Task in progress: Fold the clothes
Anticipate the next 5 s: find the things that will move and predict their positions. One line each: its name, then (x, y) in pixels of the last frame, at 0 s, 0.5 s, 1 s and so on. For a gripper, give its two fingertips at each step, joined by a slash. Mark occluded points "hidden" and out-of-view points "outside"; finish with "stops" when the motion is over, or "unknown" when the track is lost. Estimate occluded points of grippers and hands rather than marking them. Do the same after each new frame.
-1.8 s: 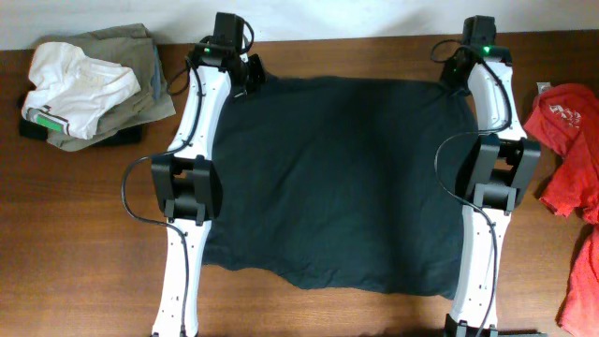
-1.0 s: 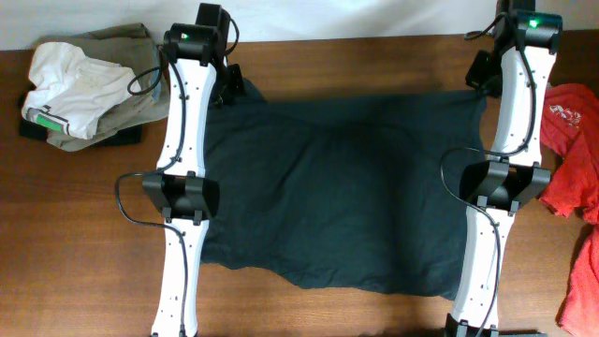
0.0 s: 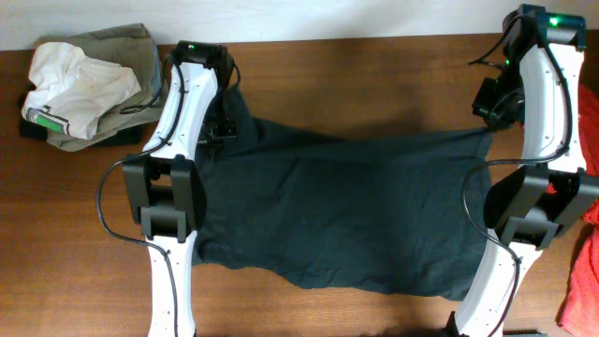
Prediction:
dark green t-shirt: (339, 210) (337, 214) (332, 213) (331, 213) (331, 213) (325, 213) (324, 213) stops
robot's left gripper: (215, 158)/(215, 158) (206, 181)/(215, 181) (189, 136)/(232, 132) (216, 160)/(238, 153) (216, 155)/(216, 155) (178, 181)/(192, 179) (185, 153)/(194, 151) (170, 174)/(175, 173) (170, 156)/(174, 154) (201, 170)/(221, 166) (195, 171)/(214, 166)
robot's right gripper: (492, 130)/(493, 130) (482, 157)/(483, 157) (457, 157)/(502, 171) (457, 156)/(501, 170) (457, 152)/(501, 166) (455, 151)/(498, 166) (440, 141)/(474, 154) (407, 161)/(434, 168) (407, 161)/(434, 167) (410, 165)/(415, 167) (419, 149)/(436, 154)

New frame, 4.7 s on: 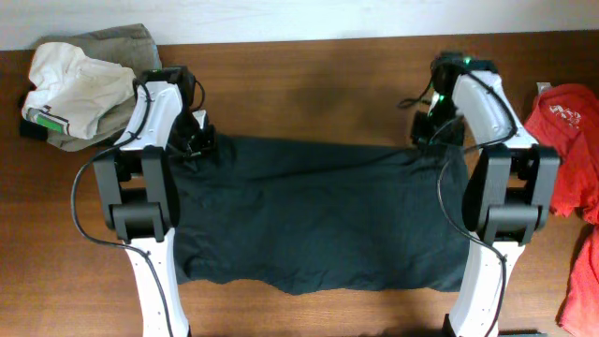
dark green t-shirt: (320, 213) (318, 213) (315, 214) (312, 214) (314, 215) (317, 215) (310, 212) (285, 200) stops
robot's left gripper: (199, 170)/(219, 166) (194, 171)/(214, 166) (194, 172)/(214, 166) (194, 172)/(213, 166) (160, 163)/(183, 157) (211, 175)/(211, 175) (199, 182)/(200, 182) (162, 104)/(205, 90) (106, 154)/(164, 135) (133, 273)/(174, 240) (130, 283)/(157, 244)
robot's right gripper: (423, 154)/(427, 155) (406, 159)/(422, 165) (427, 153)/(427, 153) (433, 195)/(433, 195) (427, 162)/(461, 170) (421, 168)/(421, 168) (441, 154)/(441, 154) (515, 94)/(526, 104) (458, 127)/(509, 146) (415, 211)/(457, 229) (387, 221)/(426, 235)

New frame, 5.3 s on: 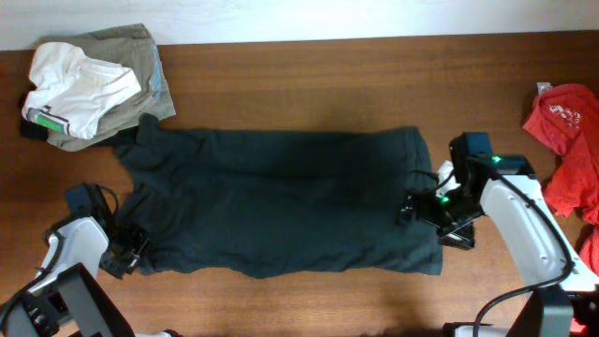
dark green t-shirt: (281, 200) (281, 200) (281, 200) (282, 195) (285, 183) (288, 171) (289, 171) (291, 170) (292, 169) (292, 169) (307, 173)
robot's left gripper: (140, 264)/(147, 253) (140, 263)/(147, 253) (143, 261)/(146, 255) (142, 251)/(142, 251) (136, 186)/(136, 186) (133, 177)/(163, 152) (171, 217)/(198, 200) (184, 193)/(184, 193) (176, 150)/(180, 148) (170, 162)/(186, 154) (173, 202)/(173, 201)
robot's right gripper: (398, 223)/(439, 242) (415, 254)/(452, 282) (419, 262)/(430, 272) (433, 231)/(433, 231) (433, 177)/(433, 177) (427, 139)/(460, 166) (420, 133)/(458, 155) (415, 151)/(453, 172) (414, 157)/(453, 177) (422, 162)/(439, 171) (398, 185)/(398, 186)

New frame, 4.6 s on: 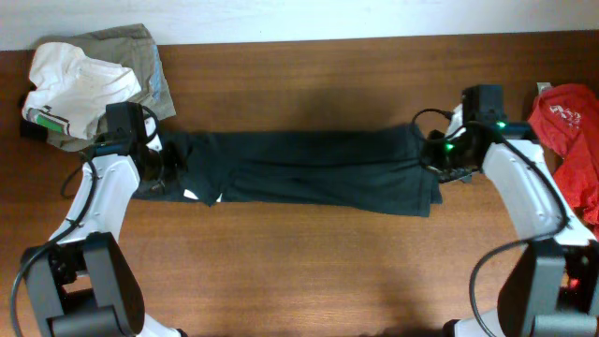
dark green t-shirt: (292, 169) (310, 174) (329, 179) (333, 180) (326, 179) (324, 180) (324, 180) (312, 181) (297, 183) (288, 184) (288, 184)
robot's left gripper: (176, 171)/(180, 169) (165, 205)/(165, 204) (167, 176)/(174, 172) (198, 175)/(216, 166) (182, 180)/(210, 164) (181, 181)/(210, 163) (181, 181)/(210, 163) (163, 185)/(197, 163) (132, 191)/(168, 167) (209, 173)/(210, 172) (174, 187)/(174, 187)
robot's right gripper: (419, 162)/(423, 164) (409, 189)/(409, 189) (462, 177)/(485, 195) (297, 168)/(327, 171) (268, 185)/(299, 196) (232, 205)/(266, 214) (240, 201)/(251, 204) (278, 170)/(278, 170) (313, 130)/(336, 136) (362, 176)/(363, 176) (394, 183)/(394, 183)

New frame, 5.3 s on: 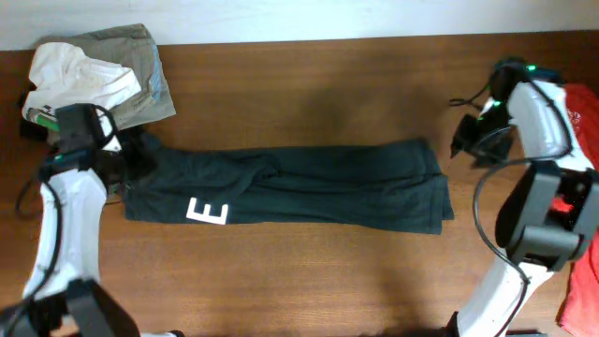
dark green t-shirt: (288, 184) (285, 185) (292, 185) (306, 185) (286, 185) (286, 185) (286, 185) (286, 185) (286, 185) (277, 182) (260, 176)
robot's left gripper: (129, 178)/(152, 163) (122, 180)/(160, 156) (123, 180)/(162, 155) (124, 181)/(162, 157) (125, 184)/(163, 159) (126, 185)/(164, 161) (304, 164)/(304, 164) (305, 187)/(305, 187) (290, 136)/(293, 136) (303, 154)/(305, 154) (254, 127)/(280, 123)
robot's right gripper: (452, 158)/(469, 167) (417, 174)/(447, 192) (433, 189)/(434, 189) (378, 160)/(378, 160) (284, 177)/(321, 176) (331, 180)/(337, 180) (379, 198)/(380, 198) (380, 215)/(380, 215) (382, 142)/(391, 144) (378, 159)/(378, 159) (390, 126)/(390, 126)

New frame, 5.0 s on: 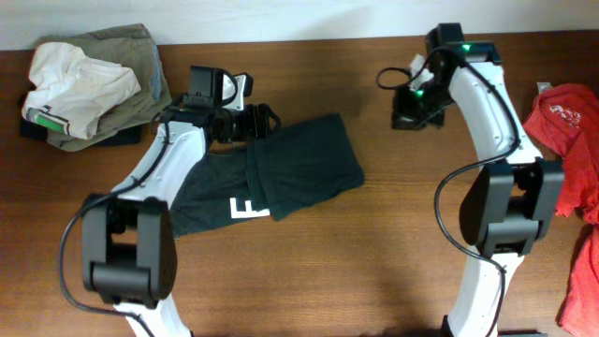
dark green t-shirt: (260, 176) (260, 176) (255, 170) (257, 172) (296, 177) (322, 180) (324, 180) (307, 176) (277, 170) (308, 176) (325, 178)
robot's left gripper: (254, 127)/(280, 123) (284, 201)/(284, 201) (252, 193)/(286, 192) (167, 163)/(208, 148) (142, 162)/(182, 143) (197, 167)/(226, 155) (227, 177)/(251, 167) (230, 175)/(230, 175) (252, 132)/(253, 132) (311, 145)/(311, 145) (336, 157)/(340, 157)
robot's right gripper: (390, 126)/(390, 126) (346, 169)/(347, 169) (415, 187)/(415, 187) (348, 174)/(348, 174) (383, 194)/(383, 194) (403, 137)/(451, 139) (409, 136)/(458, 139) (401, 137)/(449, 143) (343, 170)/(381, 177) (332, 174)/(367, 181) (398, 141)/(425, 159)

